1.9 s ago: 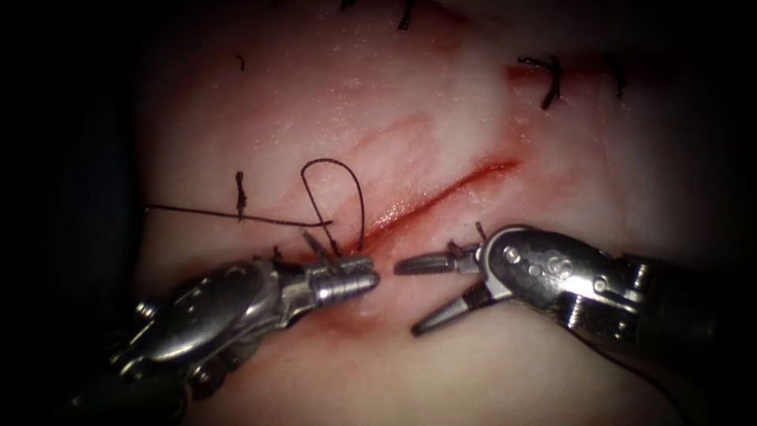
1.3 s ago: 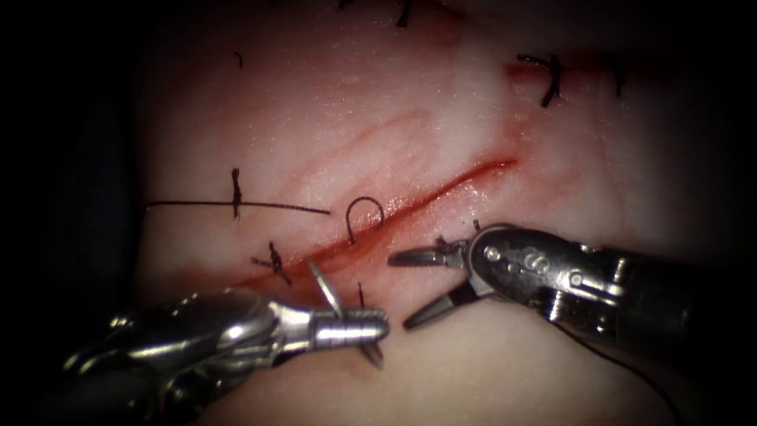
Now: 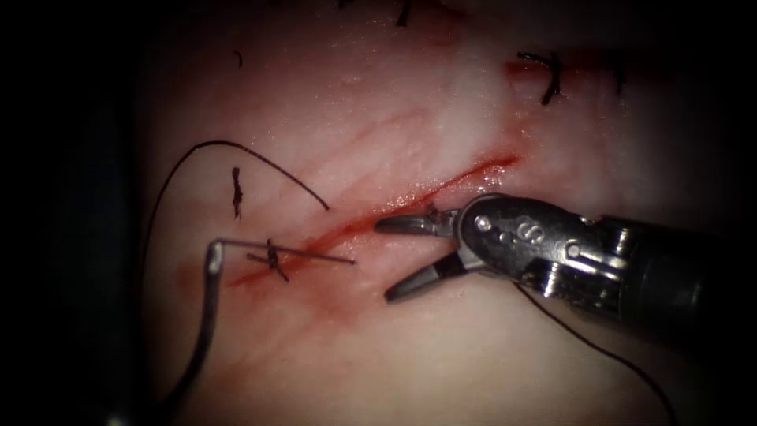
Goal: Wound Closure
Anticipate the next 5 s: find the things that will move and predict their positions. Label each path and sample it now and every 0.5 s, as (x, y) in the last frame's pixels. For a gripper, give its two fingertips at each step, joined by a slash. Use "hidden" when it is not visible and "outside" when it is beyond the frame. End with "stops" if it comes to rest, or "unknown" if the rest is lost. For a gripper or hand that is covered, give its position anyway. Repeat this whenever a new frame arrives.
curved suture needle: (195, 360) (224, 361) (225, 364) (220, 338) (132, 290) (114, 265) (95, 240) (104, 246) (105, 247) (102, 246) (88, 233)
long black suture thread: (248, 219) (248, 219) (248, 219) (278, 254) (254, 296) (244, 288) (233, 280) (235, 283) (248, 280) (263, 275) (271, 262)
small knotted suture scrap: (237, 193) (237, 193) (237, 193) (245, 192) (311, 211) stops
left gripper: (148, 424)/(144, 424) outside outside (196, 376)/(192, 417) (124, 310)/(121, 337) (103, 284)/(100, 307) (82, 257)/(79, 276) (97, 262)/(92, 280) (99, 264)/(94, 282) (96, 263)/(91, 280) (79, 251)/(74, 267)
right gripper: (375, 225)/(387, 297) (332, 246)/(337, 297) (341, 253)/(342, 267) (347, 375)/(349, 391) (283, 380)/(305, 424) (302, 335)/(316, 368) (321, 291)/(328, 310) (339, 323)/(343, 336) (340, 316)/(352, 355) (337, 295)/(360, 366) (349, 260)/(373, 348)

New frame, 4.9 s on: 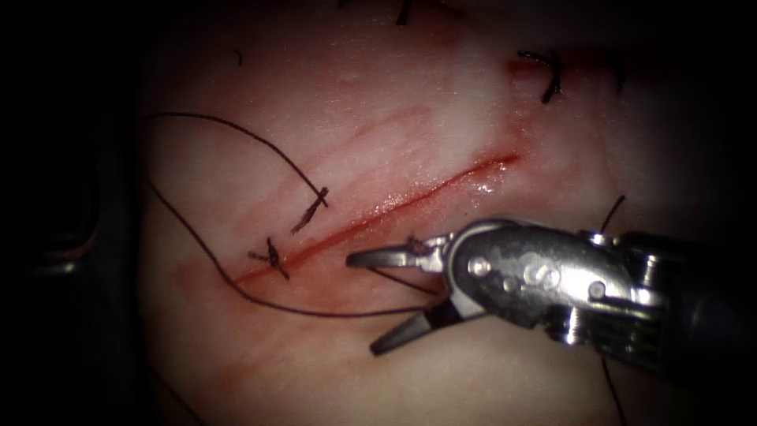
curved suture needle: (88, 233) hidden hidden hidden hidden hidden hidden (114, 282) (122, 284) stops
long black suture thread: (272, 266) (265, 244) (260, 231) (263, 231) (276, 241) (299, 267) (323, 292) (336, 308) (332, 308) stops
left gripper: (79, 251)/(74, 267) outside outside outside (40, 219)/(38, 235) (74, 240)/(72, 258) (108, 262)/(107, 280) (132, 274)/(131, 293) (138, 272)/(138, 293) stops
right gripper: (347, 260)/(371, 350) (361, 258)/(379, 341) (361, 257)/(370, 311) (355, 260)/(357, 276) (368, 279)/(374, 298) (376, 316)/(393, 347) (384, 353)/(412, 396) (372, 346)/(404, 401) (330, 272)/(354, 340) (330, 280)/(347, 333) (340, 310)/(350, 338)

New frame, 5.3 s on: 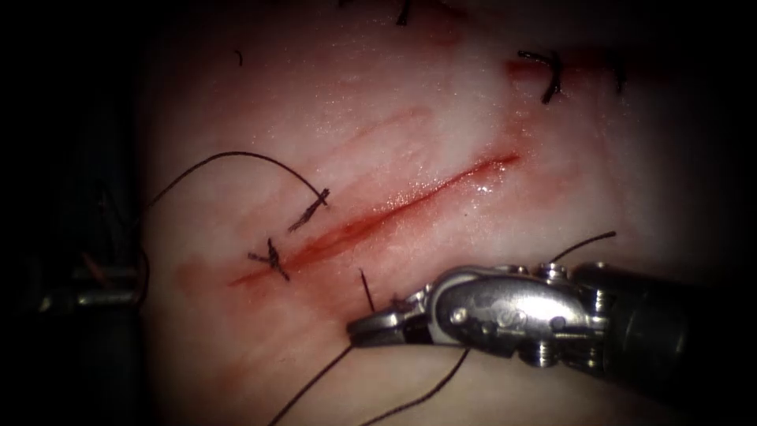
curved suture needle: (124, 288) (124, 286) (111, 279) (95, 271) (78, 263) (77, 259) (76, 256) (76, 253) (76, 254) stops
long black suture thread: (325, 308) (301, 273) (313, 263) (334, 259) (355, 254) (353, 252) (351, 250) (349, 248) (345, 248) (328, 243) (305, 233)
left gripper: (140, 275)/(138, 297) (141, 274)/(139, 297) (129, 267)/(127, 291) (113, 260)/(111, 283) (98, 252)/(96, 275) (96, 249)/(95, 269) (95, 245)/(94, 264) (94, 243)/(94, 261) (96, 243)/(97, 262) stops
right gripper: (347, 328)/(351, 342) outside outside outside (429, 302)/(467, 415) (408, 281)/(442, 378) (386, 259)/(417, 341) (358, 242)/(386, 310) (347, 261)/(361, 295) (364, 335)/(370, 346) (376, 415)/(382, 424)

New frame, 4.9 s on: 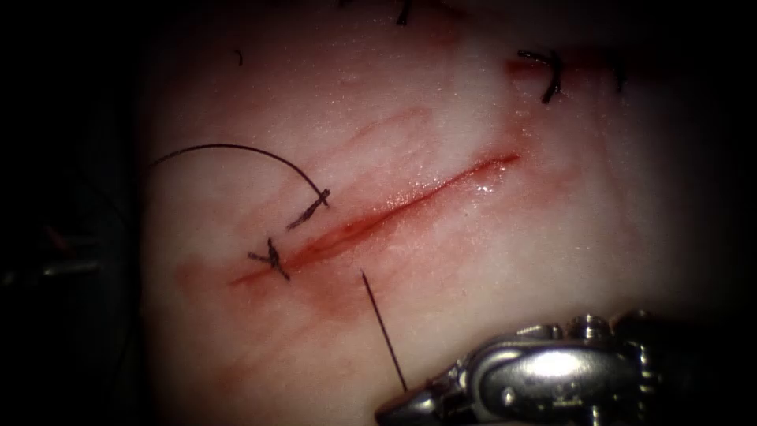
curved suture needle: (79, 257) (84, 260) (84, 260) (85, 261) (87, 262) (89, 263) (90, 264) stops
long black suture thread: (307, 237) (296, 219) (304, 232) (322, 240) (335, 243) (337, 243) (334, 243) (339, 243) (324, 243) (301, 243) (294, 236)
left gripper: (98, 247)/(99, 265) (103, 248)/(104, 267) (103, 249)/(104, 268) (104, 250)/(105, 269) (105, 251)/(107, 270) (108, 251)/(110, 270) (108, 252)/(111, 271) (110, 252)/(112, 271) stops
right gripper: (376, 415)/(382, 424) outside (363, 293)/(409, 386) (353, 274)/(392, 354) (373, 219)/(401, 291) (395, 195)/(417, 264) (355, 235)/(373, 289) (345, 258)/(356, 289) (357, 305)/(365, 324) (350, 332)/(357, 349) (352, 324)/(357, 337)

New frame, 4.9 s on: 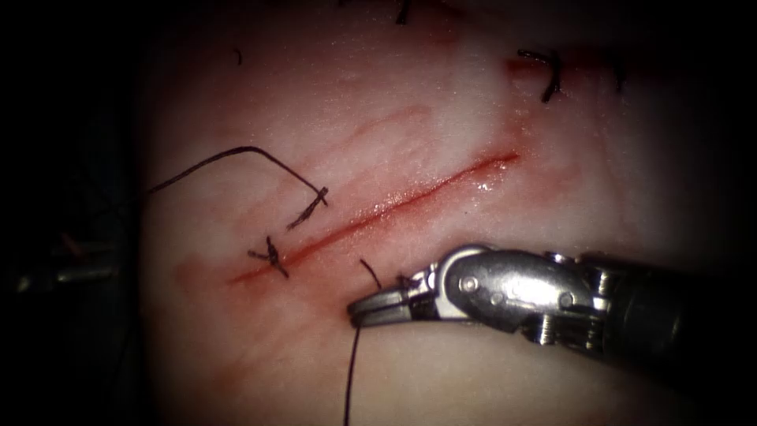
long black suture thread: (293, 243) (298, 211) (304, 217) (317, 222) (336, 220) (346, 218) (347, 219) (346, 219) (343, 218) (350, 226) (349, 252)
right gripper: (349, 310)/(354, 323) (362, 381)/(368, 394) (381, 424)/(387, 424) outside (376, 424)/(400, 424) (375, 295)/(405, 346) (369, 221)/(401, 294) (363, 246)/(388, 293) (363, 272)/(372, 291) (360, 327)/(366, 341) (362, 409)/(368, 412)

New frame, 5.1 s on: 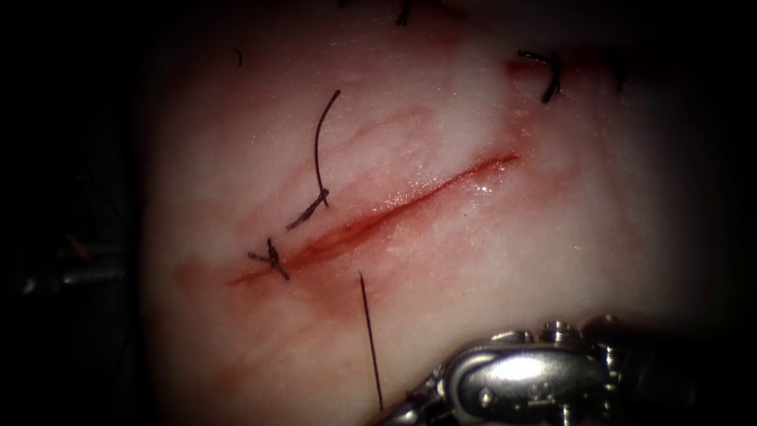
curved suture needle: (101, 266) (102, 266) (103, 266) (104, 266) (104, 267) (104, 267) (108, 255) (130, 191) (254, 50) (307, 67) (309, 73)
long black suture thread: (349, 258) (352, 263) (356, 268) (358, 272) (358, 272) (357, 270) (355, 261) (355, 263) (302, 254) (302, 258) (293, 243)
left gripper: (123, 253)/(125, 273) (125, 252)/(127, 273) (126, 251)/(129, 273) (128, 250)/(130, 274) (128, 251)/(130, 275) (128, 252)/(130, 276) (134, 244)/(138, 268) (167, 206)/(170, 231) (307, 51)/(311, 73) (326, 27)/(341, 73) outside
right gripper: (363, 424)/(369, 424) (356, 313)/(351, 331) (348, 199)/(333, 236) (338, 112)/(317, 159) (321, 125)/(310, 153) (305, 129)/(304, 141) (305, 86)/(298, 107) (325, 11)/(300, 73) (479, 0)/(460, 24) (458, 0)/(440, 45) (457, 0)/(439, 49)

